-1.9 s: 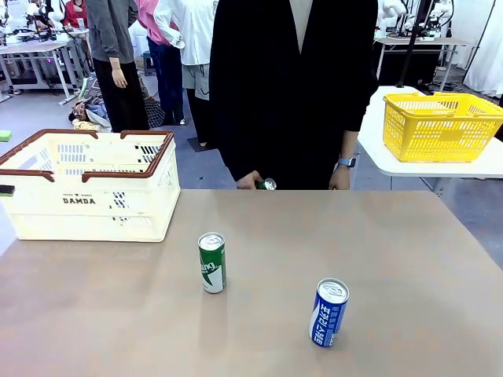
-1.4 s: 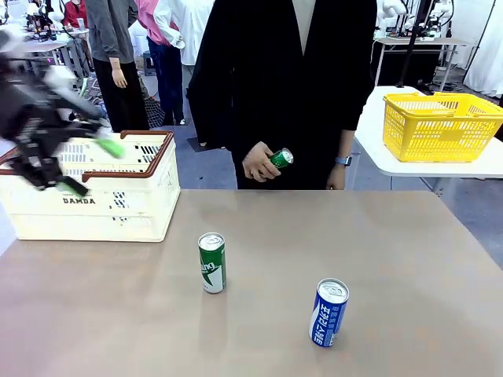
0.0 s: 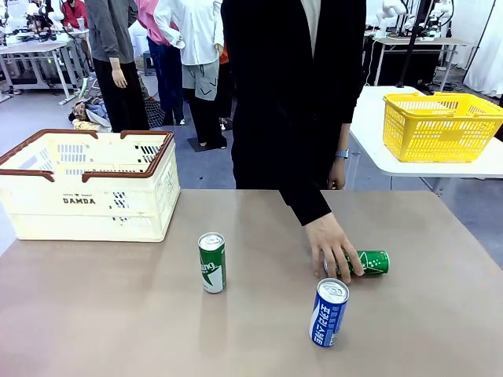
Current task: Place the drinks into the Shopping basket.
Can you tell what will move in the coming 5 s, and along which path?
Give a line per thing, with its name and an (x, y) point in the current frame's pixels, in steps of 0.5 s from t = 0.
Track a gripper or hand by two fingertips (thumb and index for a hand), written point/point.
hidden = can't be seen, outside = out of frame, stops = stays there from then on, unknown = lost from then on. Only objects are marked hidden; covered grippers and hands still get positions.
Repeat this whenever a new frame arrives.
hand on the left: (346, 253)/(361, 274) (332, 233)/(346, 248) (319, 212)/(332, 221) (308, 196)/(321, 200) outside outside outside outside outside outside outside
hand on the right: (329, 188)/(334, 189) (328, 188)/(333, 190) (328, 188)/(332, 192) (326, 188)/(330, 193) (322, 188)/(327, 196) (316, 188)/(322, 198) (315, 188)/(319, 197) (318, 188)/(323, 196) (324, 188)/(329, 197) (330, 190)/(335, 199) (336, 192)/(341, 202)
robot's left gripper: outside outside (150, 172)/(117, 192) (201, 197)/(163, 202) (229, 221)/(187, 225) (230, 222)/(188, 226) (228, 244)/(184, 250) (232, 259)/(191, 262) (229, 252)/(189, 254) (232, 258)/(192, 260) (232, 261)/(199, 263)

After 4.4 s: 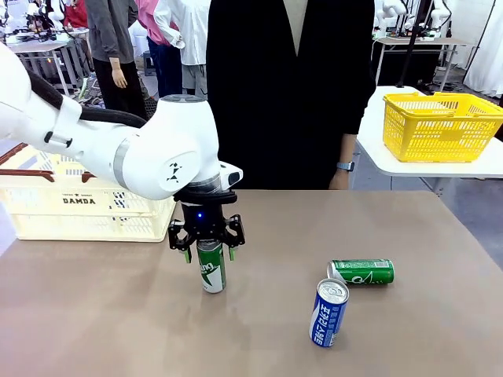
green and white can: (212, 263) (212, 263) (213, 263) (198, 202) (188, 168) (181, 154) (102, 92) (108, 118) (125, 154) (127, 168) (129, 175)
hand on the right: (329, 190)/(334, 199) (335, 192)/(340, 201) (338, 194)/(342, 203) (340, 194)/(345, 203) (340, 195)/(345, 204) (342, 195)/(347, 204) (341, 195)/(346, 204) (339, 194)/(344, 203) stops
robot's left gripper: (231, 258)/(191, 259) (233, 260)/(196, 262) (228, 262)/(203, 262) (216, 210)/(189, 211) (203, 158)/(173, 161) (197, 150)/(168, 153) (103, 68)/(77, 76) (128, 118)/(107, 126) (136, 152)/(115, 157) (139, 166)/(119, 170) (141, 169)/(120, 173)

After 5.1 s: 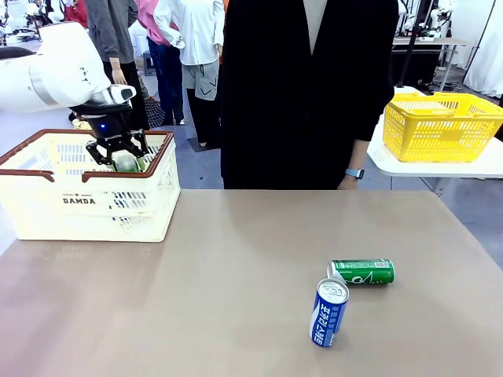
robot's left gripper: (142, 168)/(119, 173) (145, 158)/(113, 164) (144, 115)/(112, 129) (53, 104)/(52, 147) outside outside stops
robot's right gripper: outside outside outside outside outside outside outside outside outside outside (472, 220)/(446, 199)

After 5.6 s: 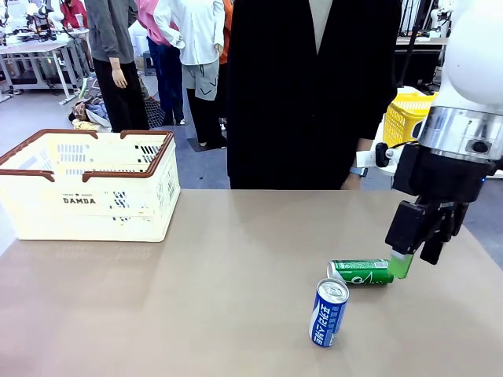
blue Pocari Sweat can: (329, 313) (329, 313) (329, 313) (329, 313) (330, 313) (316, 271) (249, 259) (205, 263) (209, 271) stops
hand on the right: (341, 192)/(346, 202) outside outside outside outside (345, 192)/(350, 202) (349, 193)/(353, 202) (351, 193)/(356, 203) outside (337, 191)/(342, 199) (322, 189)/(328, 196)
robot's right gripper: (428, 264)/(396, 275) (396, 281)/(349, 287) (356, 303)/(307, 307) (355, 307)/(309, 312) (346, 308)/(318, 312) (337, 276)/(308, 281) (242, 221)/(216, 231) (215, 260)/(192, 272) (221, 246)/(188, 261) (310, 178)/(266, 185) outside

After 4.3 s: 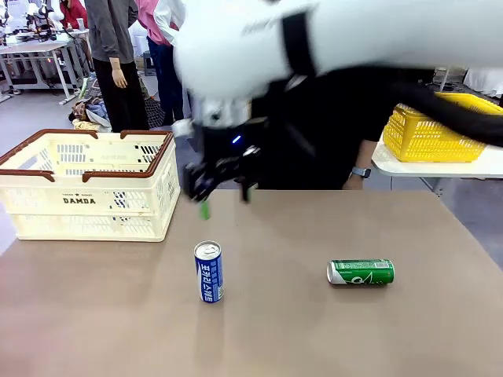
hand on the left: outside outside (233, 201)/(226, 210) (234, 203)/(228, 211) (248, 203)/(241, 212) (251, 203)/(245, 211) (255, 202)/(249, 211) stops
hand on the right: (343, 192)/(347, 201) (328, 190)/(333, 197) (314, 188)/(319, 193) (317, 188)/(321, 196) (327, 188)/(332, 197) outside outside outside outside outside outside
robot's left gripper: outside outside outside outside outside (152, 189)/(110, 223) (223, 233)/(175, 243) (223, 238)/(176, 245) (229, 248)/(187, 252) (236, 267)/(194, 270) (229, 271)/(195, 273)
robot's right gripper: (245, 206)/(203, 219) (438, 182)/(405, 167) outside outside outside stops

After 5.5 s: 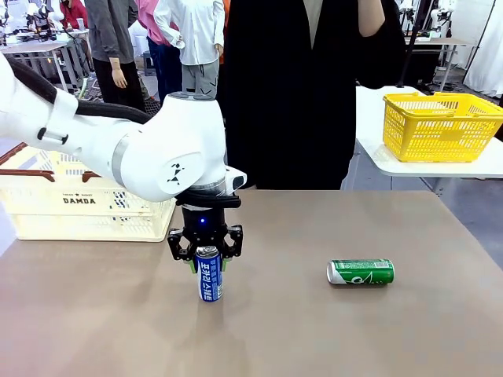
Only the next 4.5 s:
blue Pocari Sweat can: (209, 271) (185, 204) (95, 76) (49, 119) (56, 108) (58, 137) (56, 161) (68, 185) hidden hidden
hand on the right: outside outside outside outside outside (332, 180)/(337, 188) (343, 187)/(347, 196) (339, 189)/(344, 197) stops
robot's left gripper: (223, 269)/(197, 270) (205, 213)/(178, 215) (114, 73)/(87, 80) (61, 109)/(38, 121) (67, 100)/(44, 111) (74, 129)/(48, 135) (69, 162)/(46, 164) (81, 183)/(59, 185) (87, 179)/(60, 181) (70, 113)/(35, 125)

